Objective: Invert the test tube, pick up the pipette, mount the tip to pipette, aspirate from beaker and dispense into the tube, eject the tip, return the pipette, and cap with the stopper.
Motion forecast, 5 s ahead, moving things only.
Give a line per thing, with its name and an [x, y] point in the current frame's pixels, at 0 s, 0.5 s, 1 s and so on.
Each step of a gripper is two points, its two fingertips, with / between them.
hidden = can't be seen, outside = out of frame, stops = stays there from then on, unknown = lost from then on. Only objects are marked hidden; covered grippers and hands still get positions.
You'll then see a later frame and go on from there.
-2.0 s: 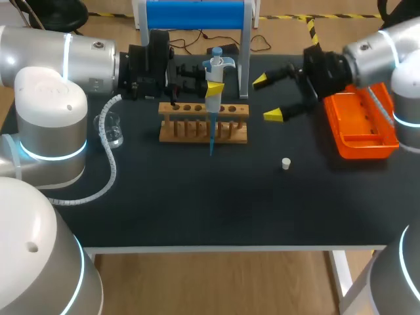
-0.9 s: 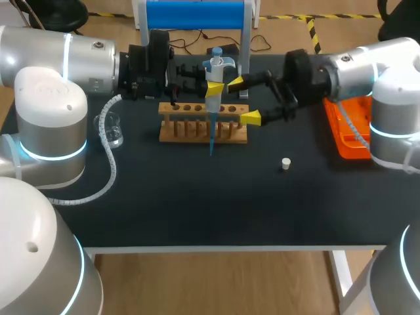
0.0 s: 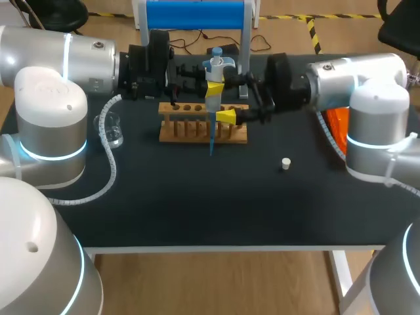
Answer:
white and blue pipette: [215, 90] [215, 90] [215, 90] [214, 90] [214, 90] [215, 90] [216, 90] [220, 87] [251, 66] [301, 49] [343, 49]
clear pipette tip: [211, 146] [211, 146] [211, 146] [210, 147] [209, 147] [213, 147] [217, 148] [220, 146] [248, 127] [294, 111] [329, 108]
robot's left gripper: [222, 77]/[223, 85] [222, 77]/[223, 85] [222, 77]/[223, 85] [222, 77]/[223, 84] [221, 76]/[223, 84] [222, 77]/[223, 84] [222, 76]/[224, 85] [220, 67]/[226, 95] stops
robot's right gripper: [213, 115]/[206, 88] [209, 114]/[203, 87] [205, 109]/[200, 85] [201, 101]/[199, 92] [200, 101]/[199, 93] [202, 100]/[200, 93] [203, 101]/[202, 94] [205, 98]/[203, 91] [237, 76]/[235, 69] [288, 60]/[284, 54] [335, 63]/[331, 56]

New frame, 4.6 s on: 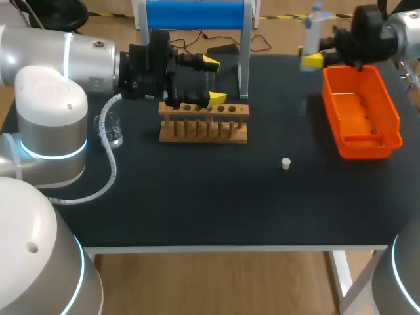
white and blue pipette: [312, 47] [351, 50] [386, 53] [396, 55] [394, 57] stops
clear pipette tip: [303, 109] [336, 108] [365, 109] [371, 112] stops
robot's left gripper: [220, 67]/[226, 95] [220, 67]/[226, 95] [220, 67]/[226, 95] [220, 67]/[226, 95] [220, 67]/[226, 95] [220, 67]/[226, 95] [220, 67]/[226, 95] [226, 62]/[234, 88] [273, 40]/[285, 63] [327, 23]/[341, 47] [355, 28]/[367, 46]
robot's right gripper: [298, 60]/[295, 54] [342, 64]/[339, 58] [374, 65]/[371, 58] [386, 66]/[382, 60] [382, 68]/[377, 61] stops

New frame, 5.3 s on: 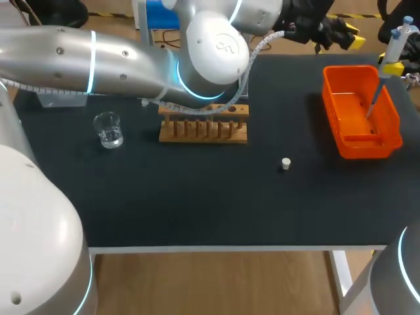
robot's left gripper: [358, 33]/[364, 41] [368, 34]/[368, 34] [393, 26]/[393, 26] [398, 22]/[398, 22] [400, 20]/[400, 20] [402, 18]/[402, 18] [400, 24]/[400, 24] [397, 27]/[397, 27] [395, 31]/[395, 31] [391, 28]/[391, 28] [392, 18]/[392, 18]

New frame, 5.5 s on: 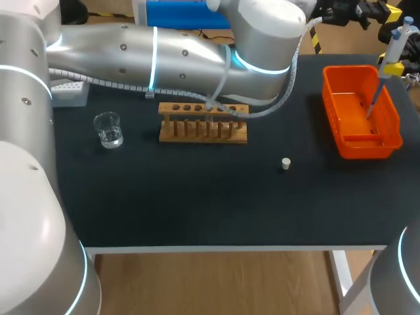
clear pipette tip: [369, 111] [369, 111] [369, 111] [369, 112] [371, 113] [371, 114] [371, 115] [358, 142] stops
robot's left gripper: [401, 13]/[401, 13] [403, 15]/[403, 15] [400, 20]/[400, 20] [399, 26]/[399, 26] [399, 30]/[399, 30] [398, 33]/[398, 33] [399, 36]/[399, 36] [399, 39]/[399, 39] [394, 27]/[398, 32] [379, 9]/[392, 29] [353, 16]/[363, 36]

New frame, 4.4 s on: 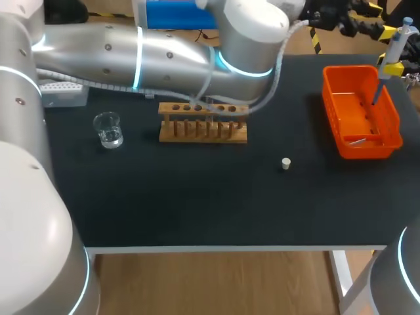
white and blue pipette: [392, 58] [392, 58] [392, 58] [392, 58] [392, 58] [392, 58] [392, 58] [392, 58] [392, 58] [377, 56] [344, 60]
robot's left gripper: [383, 11]/[395, 29] [359, 14]/[370, 34] [328, 33]/[334, 55] [295, 57]/[305, 82] [264, 66]/[276, 93] [239, 61]/[248, 87] [233, 66]/[241, 92] [237, 67]/[244, 92] stops
robot's right gripper: [381, 68]/[377, 62] [381, 68]/[377, 62] [381, 68]/[377, 62] [381, 68]/[377, 62] [381, 68]/[377, 62] [381, 68]/[377, 62] [381, 68]/[377, 62] [381, 68]/[377, 62] [381, 68]/[377, 62] [370, 66]/[365, 60] [333, 68]/[328, 62]

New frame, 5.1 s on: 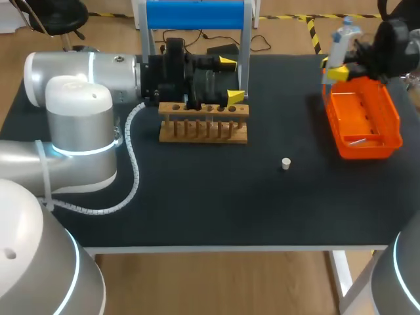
white and blue pipette: [337, 61] [307, 81] [282, 88] [258, 91] [242, 89] [238, 90] [236, 89] stops
robot's left gripper: [237, 66]/[244, 92] [237, 66]/[244, 92] [237, 66]/[244, 92] [237, 66]/[244, 92] [237, 66]/[244, 92] [237, 67]/[244, 91] [238, 69]/[243, 88] [240, 75]/[242, 82] stops
robot's right gripper: [325, 72]/[320, 66] [293, 92]/[291, 84] [266, 100]/[264, 93] [243, 103]/[242, 96] [228, 101]/[227, 94] [225, 101]/[224, 94] [222, 100]/[221, 93] [221, 100]/[220, 92] [231, 106]/[226, 83] [276, 81]/[273, 59] [252, 44]/[254, 25]

